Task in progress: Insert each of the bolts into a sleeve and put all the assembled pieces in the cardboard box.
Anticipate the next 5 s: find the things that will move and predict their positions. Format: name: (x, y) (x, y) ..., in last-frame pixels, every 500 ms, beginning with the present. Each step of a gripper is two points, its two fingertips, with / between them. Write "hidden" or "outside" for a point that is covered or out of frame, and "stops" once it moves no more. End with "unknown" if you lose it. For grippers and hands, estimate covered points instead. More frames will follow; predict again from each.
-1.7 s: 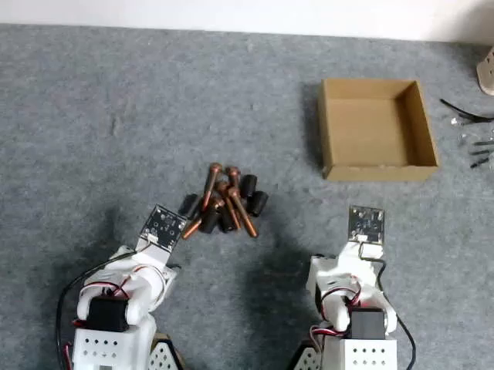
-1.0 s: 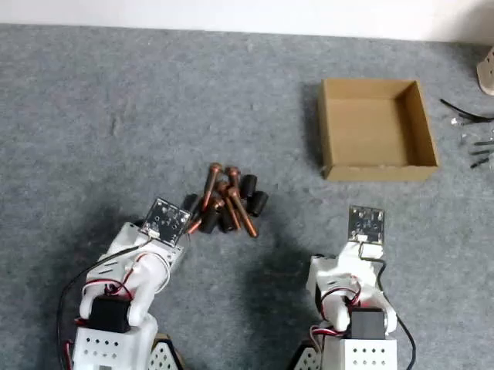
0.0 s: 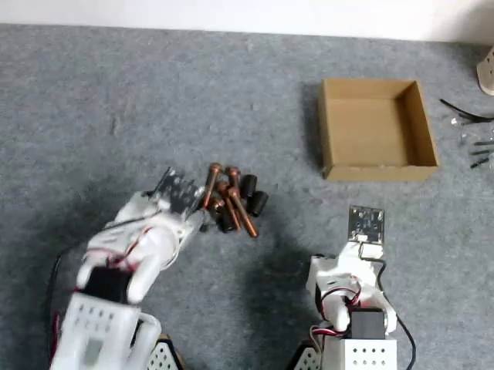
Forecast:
left gripper: (169, 187)/(199, 197) (165, 196)/(199, 210) (161, 205)/(199, 224) (149, 213)/(188, 227) (169, 214)/(194, 231) (167, 215)/(196, 232) (165, 216)/(197, 233) (166, 216)/(198, 232) (162, 217)/(195, 232) (163, 215)/(193, 229) (160, 214)/(188, 226)

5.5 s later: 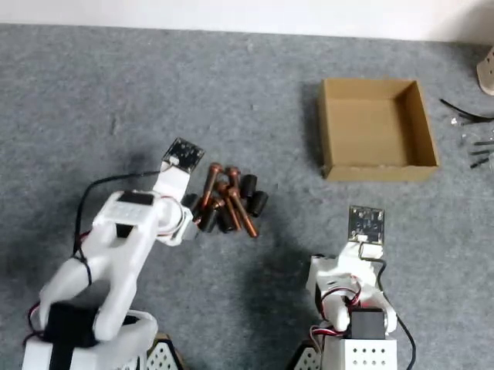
left gripper: (163, 215)/(193, 228) (162, 213)/(188, 225) (160, 211)/(183, 222) (160, 211)/(180, 220) (160, 212)/(179, 221) (160, 212)/(179, 221) (160, 212)/(179, 221) (158, 207)/(177, 215) (155, 179)/(175, 187) (168, 154)/(193, 163) (185, 170)/(219, 185)

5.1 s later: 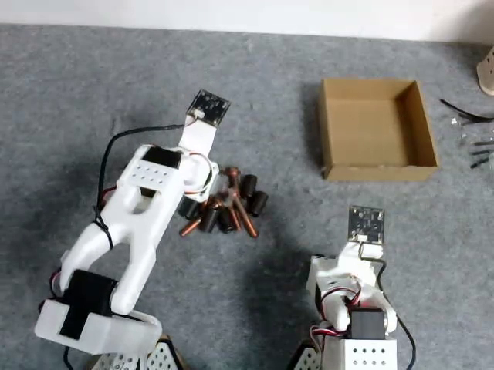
left gripper: (188, 173)/(225, 190) (184, 171)/(224, 187) (177, 167)/(220, 183) (159, 161)/(202, 172) (141, 154)/(185, 161) stops
right gripper: (340, 257)/(347, 257) (333, 258)/(339, 258) (325, 258)/(331, 257) (318, 250)/(325, 249) (312, 243)/(319, 241) (289, 211)/(307, 213) (272, 194)/(296, 198) (263, 196)/(287, 200) (255, 198)/(277, 203) (251, 201)/(272, 205) (253, 204)/(271, 206)

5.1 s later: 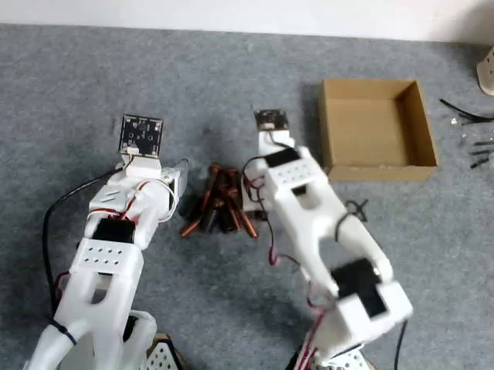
copper bolt: (210, 186) (210, 186) (210, 186) (210, 186) (210, 186) (207, 188) hidden hidden (174, 155) (169, 154) (182, 151)
copper bolt: (243, 212) (243, 212) (244, 212) (247, 213) (249, 213) (266, 204) (277, 199) hidden hidden (277, 200) (277, 200)
black sleeve: (262, 208) hidden hidden hidden hidden hidden hidden hidden (272, 185) (269, 185) (261, 187)
black sleeve: hidden hidden (250, 182) (251, 182) (252, 182) (257, 176) (260, 173) stops
left gripper: (141, 155)/(186, 161) (162, 160)/(206, 170) (182, 168)/(223, 181) (197, 176)/(232, 191) (201, 179)/(235, 193) (202, 179)/(221, 187) (189, 172)/(199, 177) (176, 160)/(188, 164) (169, 149)/(182, 153) (163, 149)/(178, 153) (173, 148)/(191, 153)
right gripper: (254, 204)/(271, 207) (281, 197)/(298, 197) (298, 192)/(315, 192) (298, 192)/(315, 192) (298, 192)/(315, 192) (298, 192)/(315, 192) (298, 191)/(315, 191) (283, 188)/(300, 186) (264, 186)/(280, 180) (261, 185)/(278, 179) (252, 187)/(269, 180)

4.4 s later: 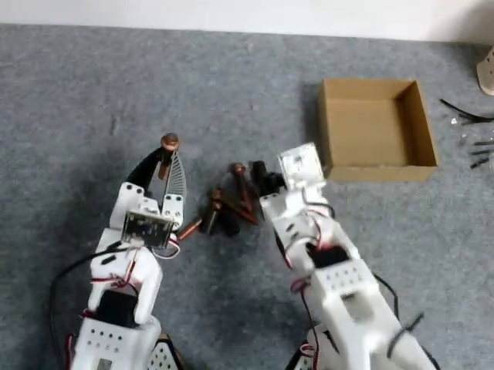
copper bolt: (167, 155) (178, 151) (195, 150) (228, 161) (236, 166) (228, 160) (219, 155) (215, 153) (219, 156) (229, 166) (233, 178)
black sleeve: (271, 184) (262, 187) (253, 187) (245, 189) (245, 189) (244, 190) (243, 191) (242, 192) (239, 195) stops
left gripper: (161, 150)/(175, 153) (171, 148)/(188, 153) (185, 150)/(203, 156) (218, 161)/(236, 170) (228, 166)/(245, 174) (220, 161)/(237, 167) (212, 155)/(229, 160) (208, 153)/(226, 156) (212, 156)/(229, 160) (221, 163)/(237, 168) (222, 174)/(239, 178)
right gripper: (262, 185)/(279, 179) (254, 187)/(271, 180) (244, 187)/(262, 180) (235, 189)/(254, 181) (235, 189)/(254, 182) (234, 190)/(253, 183) (233, 191)/(252, 184) (232, 192)/(252, 185) (230, 197)/(248, 189) stops

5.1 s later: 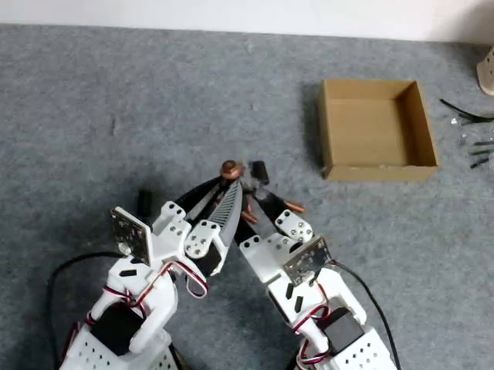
copper bolt: (234, 180) (239, 183) (239, 191) (237, 189) (239, 193) (241, 196) (245, 193) (258, 190) (281, 187) (315, 174) (337, 160)
black sleeve: (239, 195) (241, 193) (240, 197) (240, 197) (241, 198) (241, 198) (245, 195) (258, 191) (281, 186) (310, 178) hidden
left gripper: (222, 177)/(239, 180) (230, 175)/(246, 181) (225, 173)/(255, 183) (220, 164)/(246, 176) (223, 166)/(254, 183) (203, 158)/(241, 174) (168, 147)/(197, 154) (183, 159)/(189, 162) (194, 172)/(199, 174) (198, 173)/(202, 176) (198, 173)/(202, 175)
right gripper: (229, 197)/(248, 189) (232, 195)/(250, 187) (230, 197)/(248, 188) (229, 197)/(248, 187) (230, 197)/(248, 187) (230, 197)/(248, 187) (234, 194)/(253, 183) (246, 188)/(266, 178) (270, 181)/(289, 174) (304, 169)/(325, 165) (326, 157)/(346, 156)

